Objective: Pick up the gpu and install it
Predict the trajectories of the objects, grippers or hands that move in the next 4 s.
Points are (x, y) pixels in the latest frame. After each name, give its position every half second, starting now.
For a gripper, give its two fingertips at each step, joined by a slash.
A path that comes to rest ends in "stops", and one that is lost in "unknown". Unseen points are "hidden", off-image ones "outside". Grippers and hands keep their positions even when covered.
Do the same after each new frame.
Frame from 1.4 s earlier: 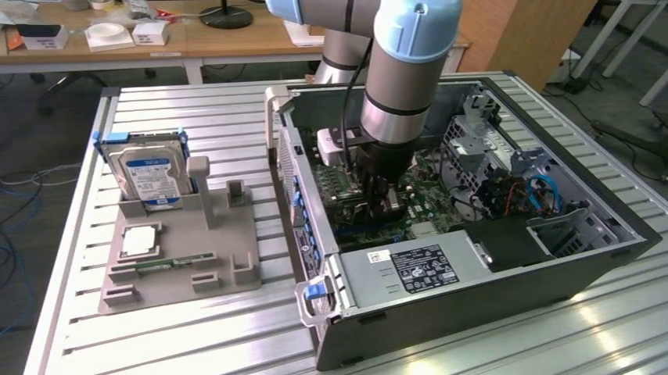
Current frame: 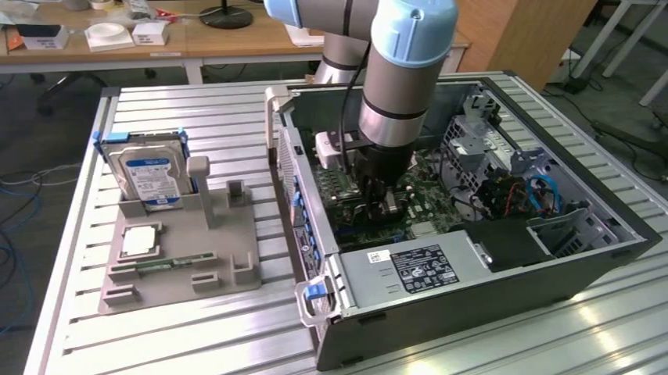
gripper: (364, 215)/(368, 224) (364, 215)/(368, 224) (364, 215)/(368, 224) (364, 213)/(369, 225) (365, 209)/(370, 222) (367, 203)/(372, 215) (368, 199)/(373, 211) (369, 202)/(372, 208) (370, 205)/(370, 205)

